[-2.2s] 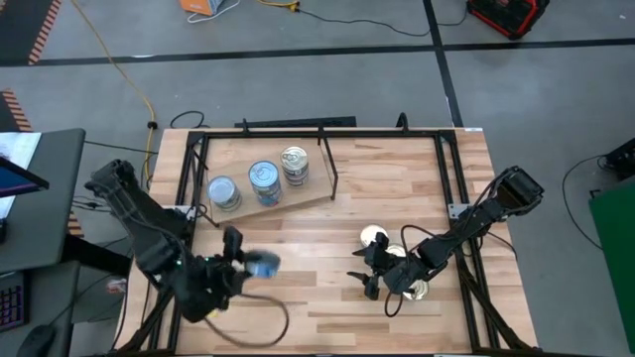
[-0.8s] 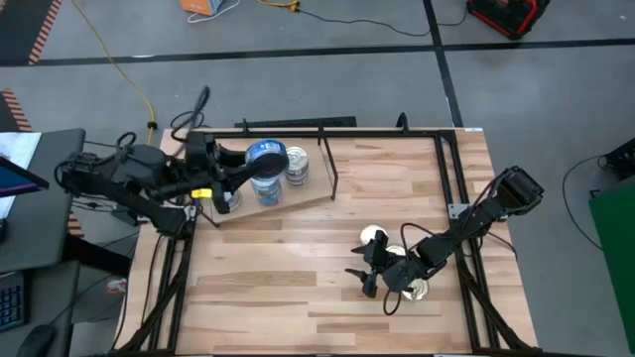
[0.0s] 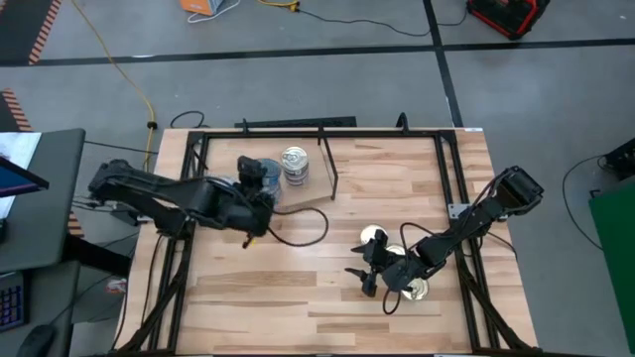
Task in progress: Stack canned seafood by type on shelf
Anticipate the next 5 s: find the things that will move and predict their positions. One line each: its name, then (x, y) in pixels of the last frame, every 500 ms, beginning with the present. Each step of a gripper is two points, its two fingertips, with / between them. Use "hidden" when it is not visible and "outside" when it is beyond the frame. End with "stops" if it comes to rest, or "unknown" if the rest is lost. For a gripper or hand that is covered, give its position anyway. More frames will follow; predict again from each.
robot's left gripper: (265, 171)/(265, 180) (261, 166)/(260, 175) (263, 160)/(260, 169) (265, 163)/(262, 171) (267, 172)/(263, 183) (270, 177)/(267, 191) (261, 173)/(258, 187) (256, 172)/(254, 188) (247, 173)/(249, 189) (248, 186)/(251, 202) (237, 177)/(243, 192)
robot's right gripper: (345, 267)/(351, 249) (346, 268)/(351, 250) (345, 268)/(351, 249) (345, 268)/(351, 249) (345, 268)/(351, 249) (345, 268)/(351, 249) (345, 268)/(351, 249) (345, 267)/(350, 249) (311, 237)/(317, 217) (290, 204)/(297, 185) (289, 184)/(297, 166)

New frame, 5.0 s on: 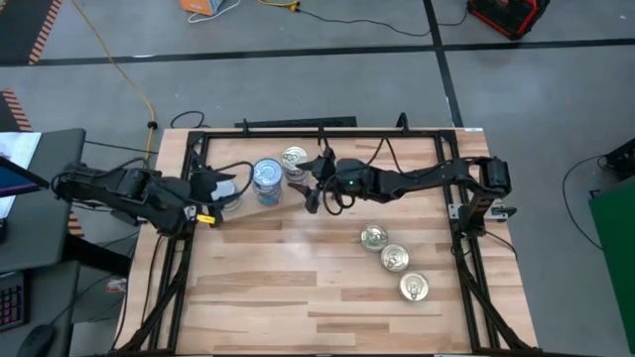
seafood can with gold lid: (374, 238) (374, 238) (374, 238) (374, 238) (374, 238) (374, 238) (374, 238) (366, 243) (345, 257) (332, 265) (331, 265)
robot's left gripper: (237, 177)/(243, 192) (239, 175)/(246, 189) (236, 177)/(243, 191) (243, 196)/(245, 211) (262, 218)/(262, 235) (278, 244)/(277, 261) (290, 267)/(288, 283) (296, 270)/(295, 286) (297, 273)/(295, 289) (295, 276)/(293, 293) (310, 263)/(311, 279)
robot's right gripper: (289, 184)/(297, 166) (285, 184)/(292, 166) (274, 183)/(281, 164) (285, 192)/(290, 172) (327, 224)/(332, 205) (359, 239)/(365, 221) (381, 238)/(389, 221) (389, 230)/(399, 216) (371, 235)/(381, 221) (338, 247)/(344, 229) (342, 269)/(348, 251)

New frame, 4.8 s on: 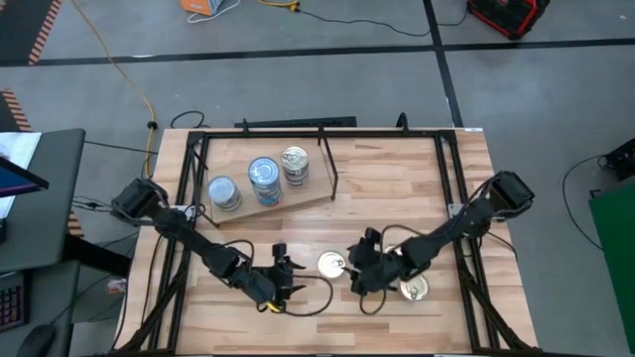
robot's left gripper: (305, 270)/(304, 286) (318, 255)/(318, 271) (316, 270)/(311, 283) (323, 268)/(319, 276) (319, 273)/(319, 273) (318, 275)/(318, 275) (316, 282)/(316, 282) (309, 281)/(308, 284) (305, 287)/(304, 297) (304, 283)/(302, 297) (304, 282)/(303, 295)
robot's right gripper: (342, 267)/(347, 249) (345, 265)/(351, 247) (345, 259)/(349, 243) (343, 262)/(348, 246) (344, 262)/(348, 246) (344, 263)/(348, 247) (344, 264)/(348, 248) (342, 274)/(347, 252) (333, 282)/(338, 259) (326, 278)/(332, 256) (326, 276)/(332, 256)

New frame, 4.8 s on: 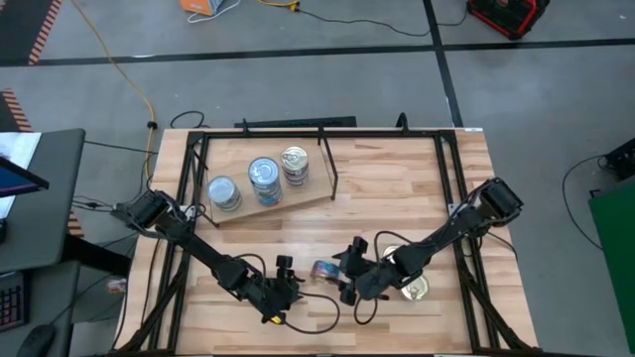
seafood can with gold lid: (325, 272) (324, 271) (323, 268) (319, 255) (317, 230) (313, 190) (298, 159) (292, 155) stops
robot's left gripper: (304, 283)/(303, 296) (304, 282)/(303, 295) (304, 283)/(303, 297) (297, 286)/(295, 301) (298, 293)/(294, 308) (278, 256)/(277, 272) (251, 217)/(252, 235) (245, 212)/(246, 230) (241, 199)/(244, 216) stops
robot's right gripper: (326, 277)/(332, 256) (326, 281)/(331, 260) (325, 277)/(327, 263) (319, 262)/(320, 248) (320, 238)/(321, 225) (316, 193)/(319, 182) (294, 161)/(298, 154) (293, 149)/(298, 144) (298, 153)/(301, 149) (298, 152)/(301, 147) (294, 149)/(297, 145)

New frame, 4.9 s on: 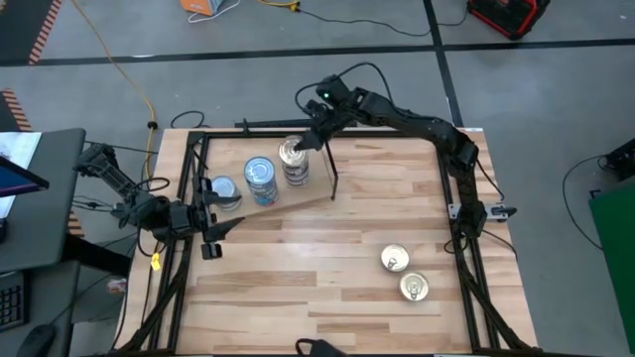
robot's left gripper: (241, 200)/(244, 217) (241, 200)/(244, 218) (241, 200)/(244, 218) (241, 201)/(244, 218) (242, 201)/(245, 218) (242, 202)/(245, 219) (242, 202)/(245, 220) (242, 202)/(245, 220) (242, 202)/(245, 220) (246, 211)/(248, 228) (250, 218)/(250, 235)
robot's right gripper: (295, 150)/(299, 146) (294, 153)/(297, 150) (294, 154)/(298, 151) (294, 156)/(299, 152) (293, 156)/(299, 154) (295, 155)/(304, 153) (294, 155)/(305, 154) (294, 155)/(305, 153) (306, 152)/(317, 149) (332, 166)/(341, 157) (355, 213)/(358, 195)

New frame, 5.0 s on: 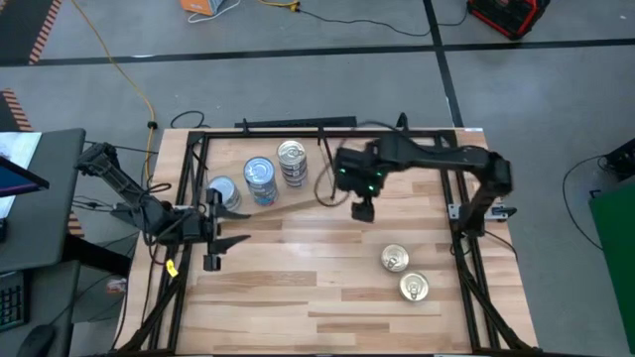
seafood can with gold lid: (395, 258) (395, 258) hidden (395, 257) (342, 255) (340, 255) (341, 257) (344, 261) (345, 265) (343, 269) (341, 273)
robot's left gripper: (250, 218)/(250, 235) (275, 241)/(276, 258) (304, 275)/(303, 291) (301, 282)/(301, 297) (301, 271)/(301, 285) (299, 260)/(302, 273) (305, 258)/(307, 271) (306, 258)/(308, 272) (308, 260)/(309, 274) (311, 264)/(311, 278) (317, 273)/(317, 286)
robot's right gripper: (355, 213)/(358, 195) (379, 240)/(384, 223) (403, 256)/(409, 238) (416, 256)/(421, 238) (364, 268)/(365, 248) (343, 269)/(343, 249) (349, 265)/(352, 247) (352, 272)/(355, 254) (356, 276)/(358, 258) (354, 277)/(356, 259) (351, 279)/(353, 260)

